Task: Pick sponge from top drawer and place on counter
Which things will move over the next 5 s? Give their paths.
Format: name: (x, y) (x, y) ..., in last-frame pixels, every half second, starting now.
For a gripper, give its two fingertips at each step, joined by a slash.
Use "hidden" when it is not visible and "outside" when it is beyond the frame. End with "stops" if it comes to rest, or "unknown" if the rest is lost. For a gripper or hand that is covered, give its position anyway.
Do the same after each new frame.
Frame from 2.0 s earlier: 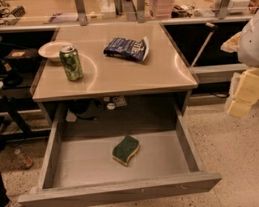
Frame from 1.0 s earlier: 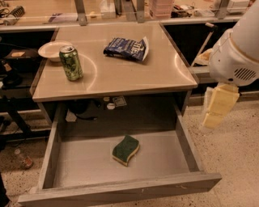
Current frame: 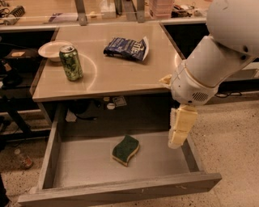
robot gripper with yellow fingers: (174, 146)/(160, 82) (157, 155)/(141, 95) (140, 157)/(125, 101) (135, 157)/(119, 102) (133, 159)/(118, 107) (136, 163)/(120, 113) (141, 164)/(126, 117) (141, 163)/(128, 118) (139, 165)/(126, 120) (136, 168)/(123, 123) (134, 172)/(120, 128)

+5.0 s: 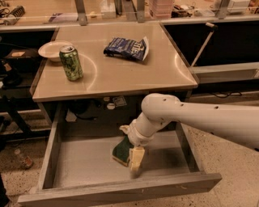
green and yellow sponge: (126, 150) (126, 150) (125, 153) (124, 155) (127, 156) (135, 147) (146, 135) (157, 118) (158, 98) (153, 80) (142, 70)
robot gripper with yellow fingers: (134, 172)/(120, 128) (132, 172)/(120, 132) (129, 168)/(121, 138) (128, 165)/(122, 143) (131, 165)/(125, 144) (140, 157)/(135, 135) (150, 146)/(146, 124) (162, 129)/(158, 107) (164, 108)/(160, 86) (159, 90)/(156, 68) (148, 78)/(146, 57)

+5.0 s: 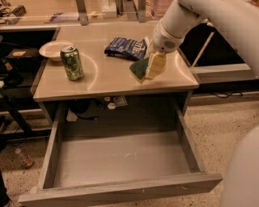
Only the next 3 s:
green and yellow sponge: (142, 70) (136, 70) (133, 72) (132, 71) (132, 71) (132, 69) (132, 68)
robot gripper with yellow fingers: (148, 78)/(146, 57) (141, 78)/(139, 59) (138, 79)/(135, 60) (137, 79)/(134, 60) (137, 79)/(134, 60) (138, 79)/(134, 54) (140, 83)/(136, 44)

